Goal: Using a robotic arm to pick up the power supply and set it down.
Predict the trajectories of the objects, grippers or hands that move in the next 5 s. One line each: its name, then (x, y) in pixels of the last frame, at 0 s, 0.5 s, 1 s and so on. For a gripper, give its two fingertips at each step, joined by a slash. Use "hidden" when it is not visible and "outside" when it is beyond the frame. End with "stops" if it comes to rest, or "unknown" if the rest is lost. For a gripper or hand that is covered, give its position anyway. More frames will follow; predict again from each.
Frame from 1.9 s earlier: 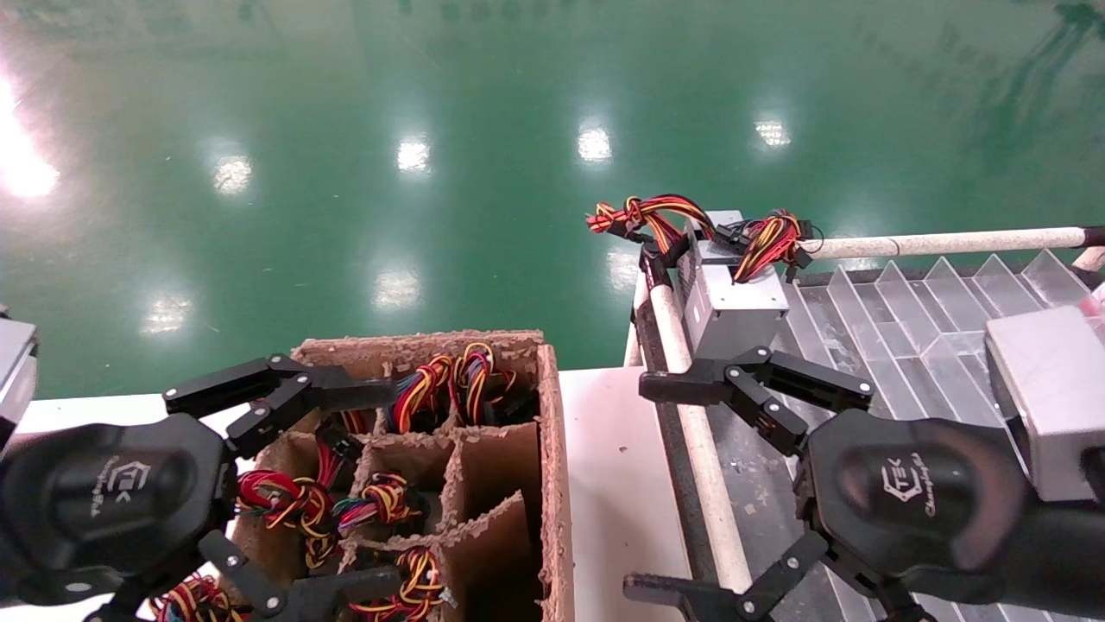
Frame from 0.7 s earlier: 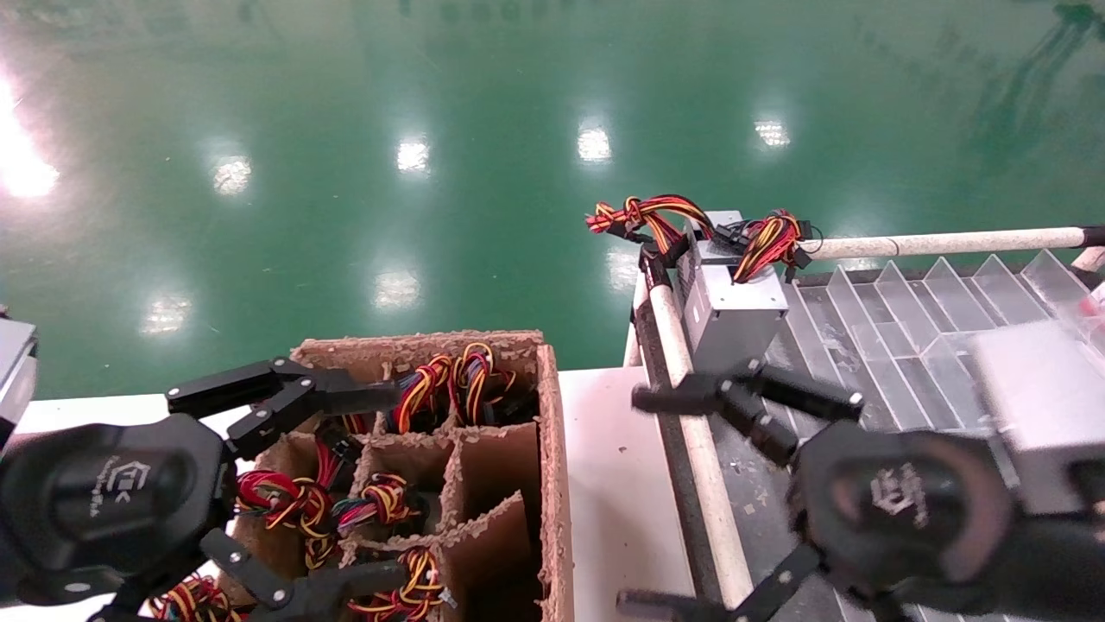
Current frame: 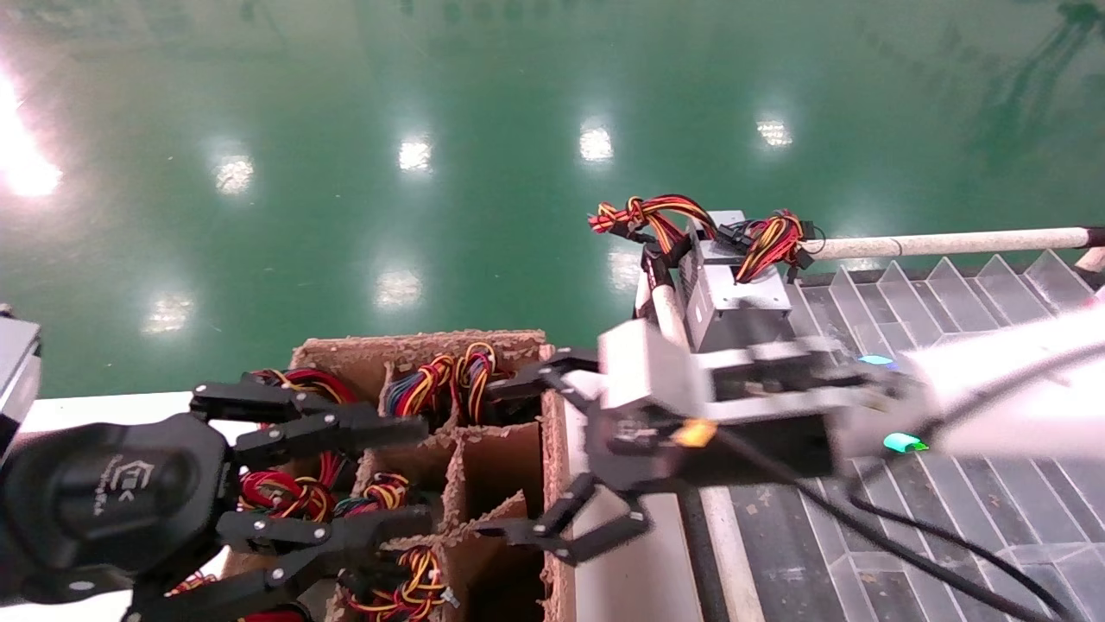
grey power supply with coloured cables: (423, 439) (423, 439) (423, 439) (423, 439) (423, 438) (415, 420) (399, 324) (448, 237) (669, 208) (768, 276) (788, 313)
robot's left gripper: (389, 532)/(387, 434) (399, 498)/(397, 461) (400, 483)/(399, 475) stops
robot's right gripper: (516, 508)/(527, 404) (457, 446)/(465, 359) (439, 419)/(447, 341) (428, 400)/(436, 344) (417, 390)/(421, 366) (404, 343)/(406, 336) (376, 207)/(381, 201) outside outside (908, 82)/(913, 76) (902, 150)/(907, 146)

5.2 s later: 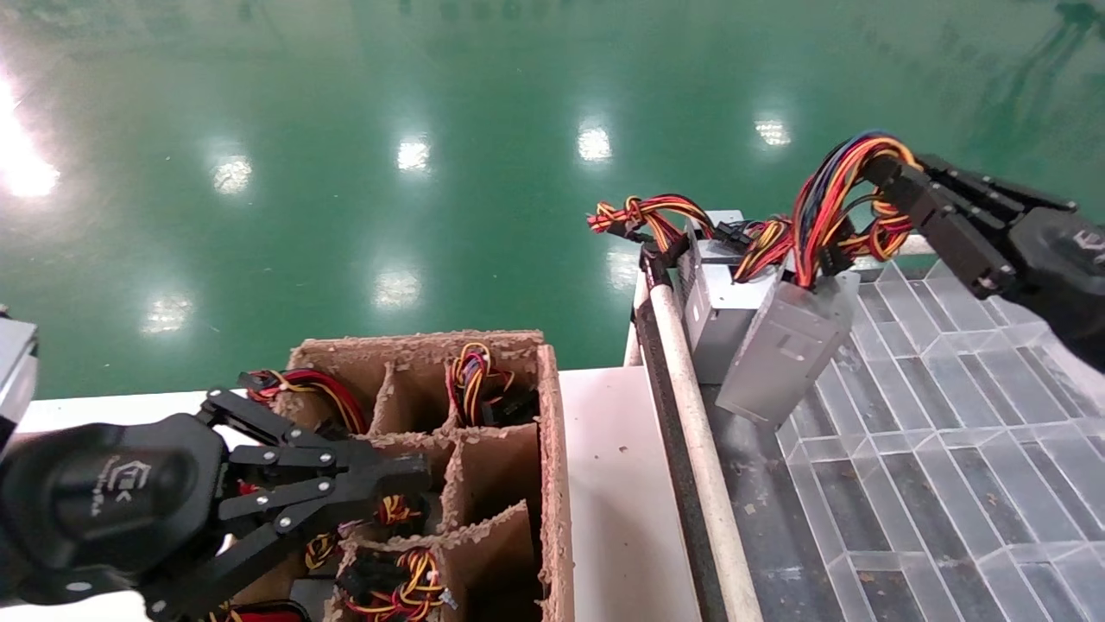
grey power supply with coloured cables: (799, 314) (787, 323) (775, 332) (760, 337) (753, 339) (753, 340) (753, 341) (753, 344) (760, 346) (765, 358) (768, 363)
robot's right gripper: (898, 163)/(903, 160) (893, 176)/(899, 174) (868, 200)/(873, 198) (829, 206)/(834, 204) (800, 231)/(805, 229) (784, 232)/(794, 227) (784, 235)/(811, 220) (769, 261)/(813, 231) (771, 297)/(820, 258) (766, 278)/(818, 231) (742, 260)/(794, 205)

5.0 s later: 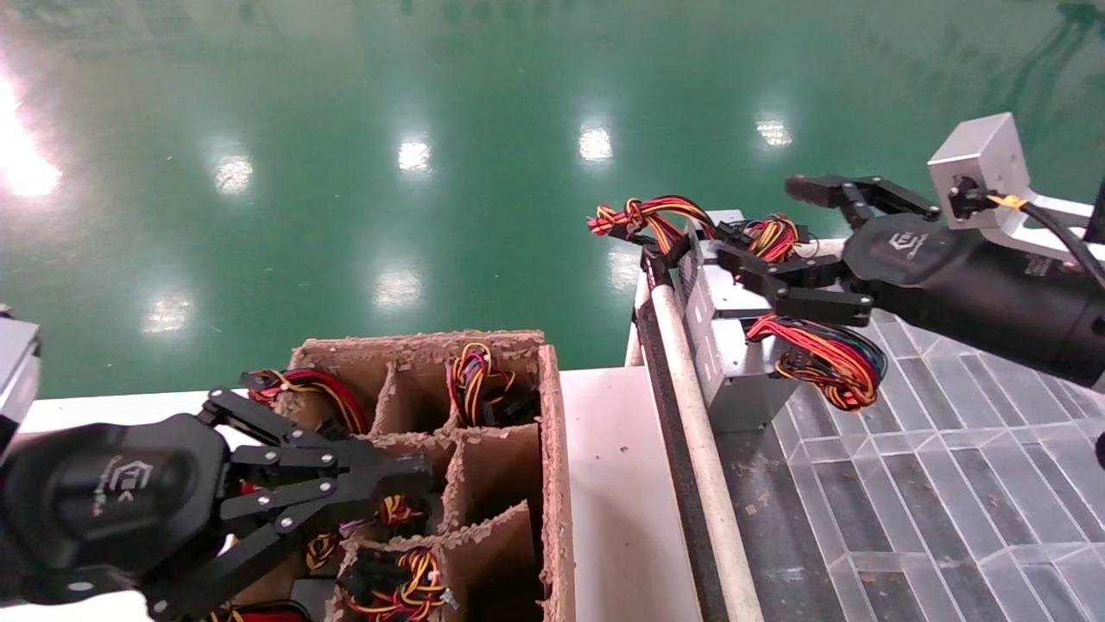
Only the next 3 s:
robot's left gripper: (400, 483)/(399, 475) (400, 483)/(399, 475) (399, 487)/(399, 471) (395, 514)/(393, 448) (380, 551)/(379, 421) (368, 570)/(368, 410) (367, 572)/(367, 409)
robot's right gripper: (742, 260)/(794, 205) (706, 296)/(751, 230) (677, 354)/(713, 271) (662, 441)/(685, 331) (668, 555)/(673, 406) (670, 574)/(672, 418) (669, 566)/(672, 413)

